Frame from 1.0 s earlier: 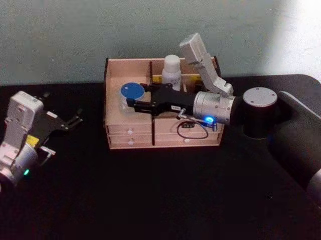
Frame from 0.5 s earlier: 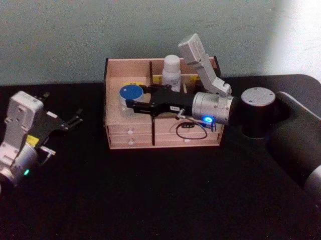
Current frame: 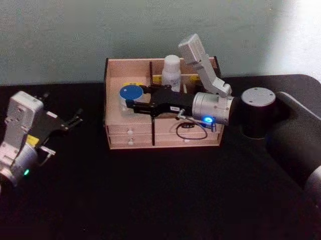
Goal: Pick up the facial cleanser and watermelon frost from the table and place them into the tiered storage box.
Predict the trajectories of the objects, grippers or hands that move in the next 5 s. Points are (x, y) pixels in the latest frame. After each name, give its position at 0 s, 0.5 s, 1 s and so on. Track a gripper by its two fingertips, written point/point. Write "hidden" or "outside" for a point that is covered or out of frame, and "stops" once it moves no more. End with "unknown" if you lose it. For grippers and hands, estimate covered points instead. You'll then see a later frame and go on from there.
robot's right gripper: (128, 101)/(140, 88) (127, 104)/(143, 86) (127, 104)/(143, 86) (126, 99)/(143, 79) (128, 93)/(146, 72) (156, 114)/(171, 90) (195, 118)/(214, 95) (256, 97)/(286, 86) (254, 108)/(284, 101) stops

